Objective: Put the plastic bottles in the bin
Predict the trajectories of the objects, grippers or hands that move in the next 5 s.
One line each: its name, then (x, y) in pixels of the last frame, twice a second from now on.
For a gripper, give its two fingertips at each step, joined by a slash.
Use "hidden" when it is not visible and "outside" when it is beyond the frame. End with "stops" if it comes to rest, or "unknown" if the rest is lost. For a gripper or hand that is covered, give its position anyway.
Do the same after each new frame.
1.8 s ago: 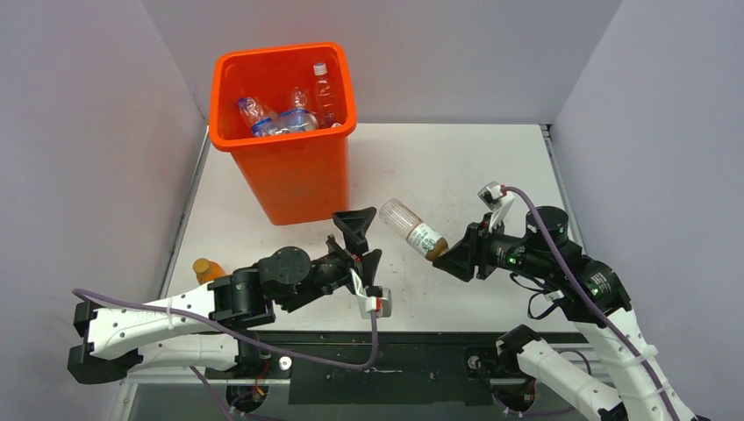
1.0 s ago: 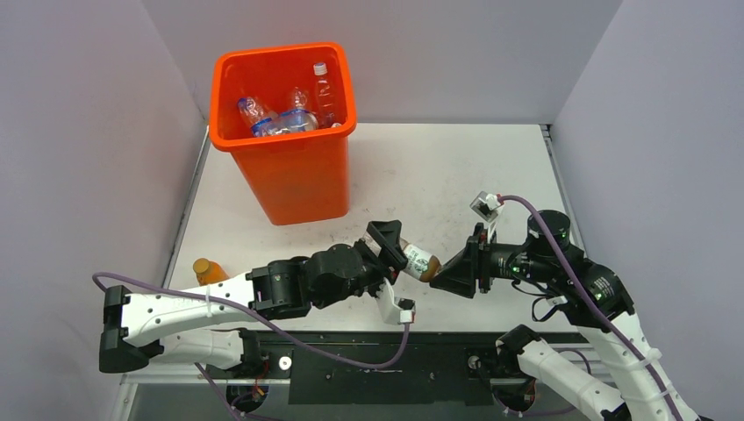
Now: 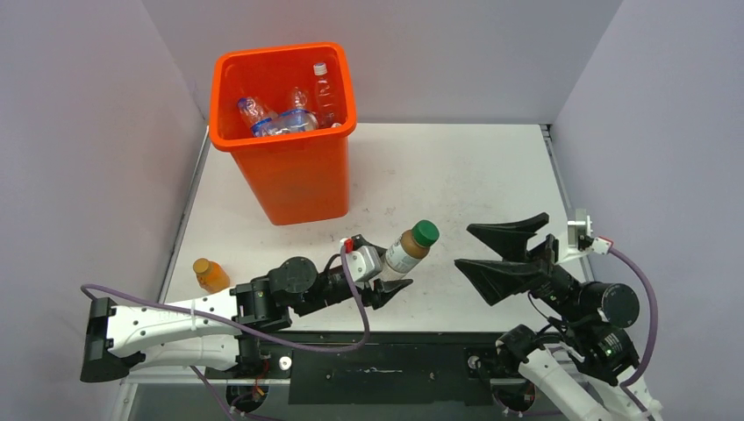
clear bottle with green cap: (406, 252) (409, 252) (390, 223) (358, 164) (318, 83) (309, 103) (320, 117) stops
robot's left gripper: (401, 255)/(412, 277) (410, 263)/(421, 283) (390, 243)/(413, 281) (293, 232)/(322, 263) (264, 236)/(298, 251) (260, 240)/(294, 252) (235, 240)/(273, 240) (202, 244)/(243, 232) (202, 238)/(245, 222) (193, 259)/(225, 233) (187, 285)/(209, 252)
robot's right gripper: (457, 257)/(468, 224) (422, 235)/(430, 208) (402, 225)/(405, 213) (377, 101)/(386, 91) (322, 57)/(336, 50) (298, 79)/(326, 66) (308, 129)/(341, 110) (329, 162)/(360, 142) (332, 224)/(359, 204) (349, 241)/(374, 223) (353, 248)/(377, 229)

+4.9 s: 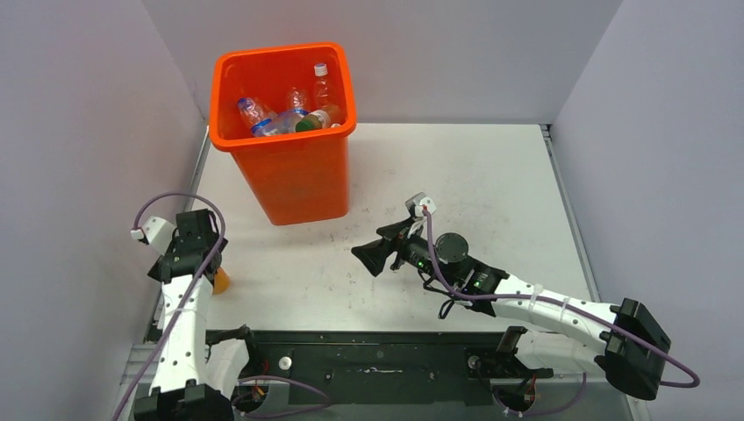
orange juice bottle: (212, 276) (212, 276) (212, 276) (205, 264) (164, 200) (238, 140) (382, 120) (354, 210) (370, 239) (376, 250) (376, 250)
robot's left gripper: (186, 282)/(209, 249) (196, 291)/(211, 257) (200, 293)/(211, 263) (203, 284)/(210, 261) (158, 218)/(168, 192) (217, 139)/(233, 139) (373, 108)/(389, 118) (356, 195)/(362, 223) (367, 230)/(372, 251) (374, 240)/(378, 259) (373, 244)/(376, 263)
robot's right gripper: (353, 248)/(377, 229) (349, 246)/(373, 228) (347, 250)/(371, 232) (349, 250)/(373, 232) (367, 247)/(391, 226) (390, 245)/(417, 225) (414, 243)/(444, 225) (429, 260)/(451, 230) (396, 268)/(413, 230) (380, 272)/(397, 235) (360, 279)/(372, 254)

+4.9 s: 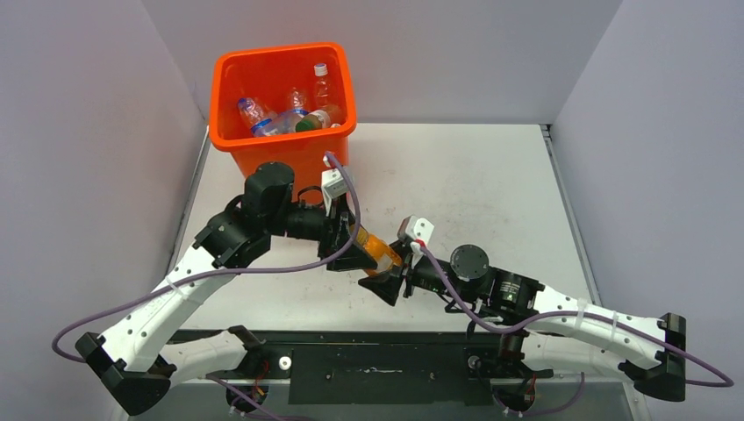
orange juice bottle: (375, 250) (382, 249) (386, 247) (383, 245) (367, 223) (332, 162) (291, 91) (290, 94) (299, 98) (305, 101) (305, 101)
robot's left gripper: (374, 243)/(377, 262) (358, 225)/(365, 259) (362, 206)/(364, 236) (377, 211)/(380, 235) (376, 208)/(382, 221) (265, 111)/(280, 120) (269, 50)/(289, 50) (283, 55)/(299, 55) (250, 54)/(294, 51) (154, 161)/(198, 140) (213, 234)/(253, 222)
robot's right gripper: (360, 278)/(371, 255) (366, 273)/(379, 248) (364, 271)/(375, 246) (360, 271)/(371, 247) (361, 280)/(378, 246) (392, 268)/(411, 234) (405, 246)/(437, 231) (415, 243)/(449, 232) (417, 241)/(452, 232) (417, 241)/(451, 233) (413, 236)/(447, 235)

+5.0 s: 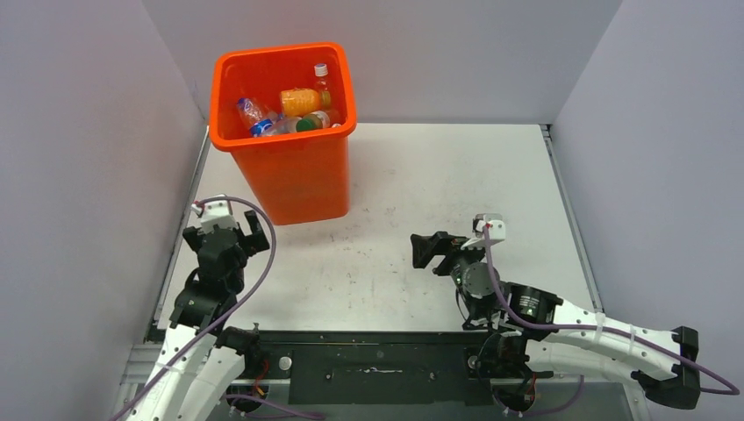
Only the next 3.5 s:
robot's left gripper: (216, 235)/(255, 225) (240, 244)/(275, 240) (235, 230)/(269, 221) (238, 221)/(272, 214) (240, 217)/(274, 212) stops
robot's right gripper: (413, 235)/(447, 235) (419, 228)/(455, 233) (422, 219)/(457, 224) (432, 202)/(466, 205) (486, 203)/(518, 212) (493, 216)/(525, 225) (489, 212)/(521, 219) (488, 212)/(520, 219)

